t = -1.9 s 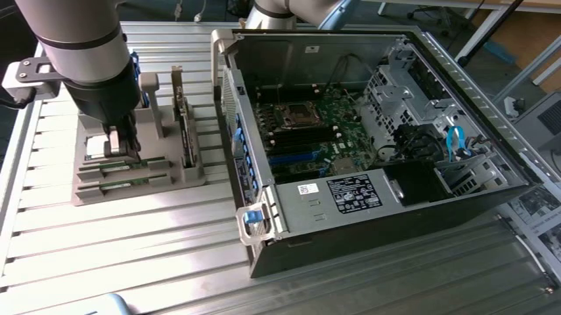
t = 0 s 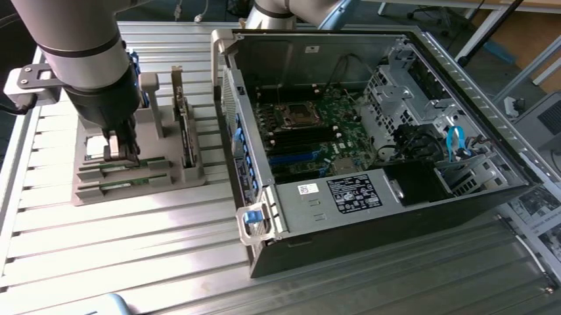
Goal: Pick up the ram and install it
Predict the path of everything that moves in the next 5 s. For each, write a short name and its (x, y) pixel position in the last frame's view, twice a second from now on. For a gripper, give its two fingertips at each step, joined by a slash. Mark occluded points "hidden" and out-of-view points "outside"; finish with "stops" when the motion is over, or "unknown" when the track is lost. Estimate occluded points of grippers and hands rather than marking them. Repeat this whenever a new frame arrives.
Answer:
gripper: (132, 155)/(132, 166) (132, 157)/(132, 167) (131, 158)/(131, 168) (131, 160)/(131, 170) (131, 162)/(131, 172) (131, 163)/(131, 174) (130, 166)/(130, 176) (130, 167)/(130, 178) (130, 169)/(130, 180) stops

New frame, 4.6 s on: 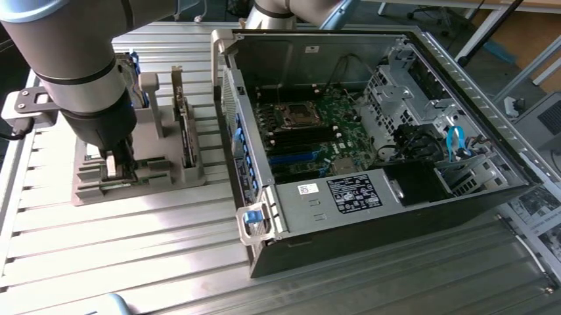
gripper: (129, 171)/(129, 182) (129, 173)/(129, 184) (129, 175)/(129, 186) (129, 177)/(129, 188) (129, 178)/(129, 189) (129, 179)/(129, 189) (129, 179)/(129, 189) (129, 180)/(129, 188) stops

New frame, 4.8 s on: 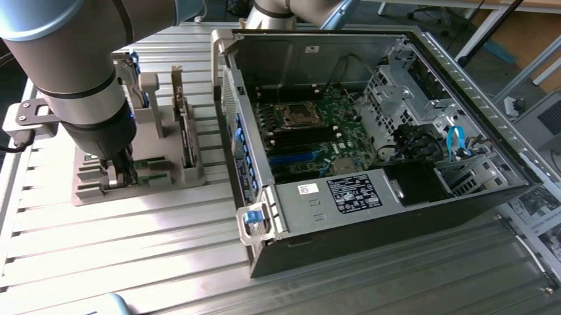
green RAM stick: (124, 184) (123, 183) (122, 182) (122, 181) (121, 180) (120, 177) (119, 174) (117, 171) (116, 168) (114, 166) (112, 163)
gripper: (129, 184)/(129, 185) (129, 183)/(129, 184) (128, 182)/(128, 183) (128, 180)/(128, 181) (127, 178)/(127, 179) (126, 176)/(126, 177) (124, 173)/(124, 174) (123, 170)/(123, 172) (122, 168)/(122, 169) (121, 165)/(121, 167) (119, 162)/(119, 163)

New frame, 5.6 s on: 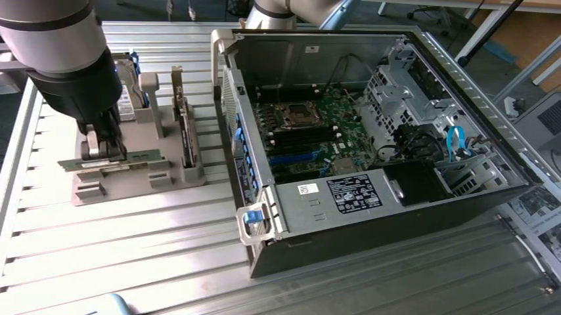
green RAM stick: (110, 160) (109, 157) (107, 154) (105, 151) (104, 149) (102, 147) (101, 144) (100, 141) (98, 139) (96, 136) (94, 133)
gripper: (118, 159)/(118, 160) (117, 156)/(117, 157) (115, 152)/(115, 153) (114, 149)/(114, 151) (113, 147)/(113, 148) (112, 144)/(112, 145) (110, 142)/(110, 143) (109, 139)/(109, 140) (108, 136)/(108, 137) (107, 133)/(107, 134) (106, 130)/(105, 131)

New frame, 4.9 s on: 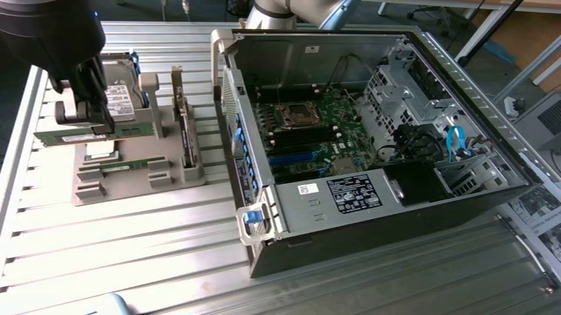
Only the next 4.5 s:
green RAM stick: (95, 134) (93, 131) (92, 129) (91, 126) (89, 123) (88, 121) (86, 119) (84, 116) (82, 113) (81, 110)
gripper: (106, 131)/(106, 132) (105, 128)/(105, 129) (103, 125)/(103, 126) (102, 123)/(102, 124) (101, 120)/(101, 122) (100, 118)/(100, 119) (99, 115)/(99, 117) (97, 112)/(97, 113) (96, 109)/(96, 110) (95, 106)/(95, 107)

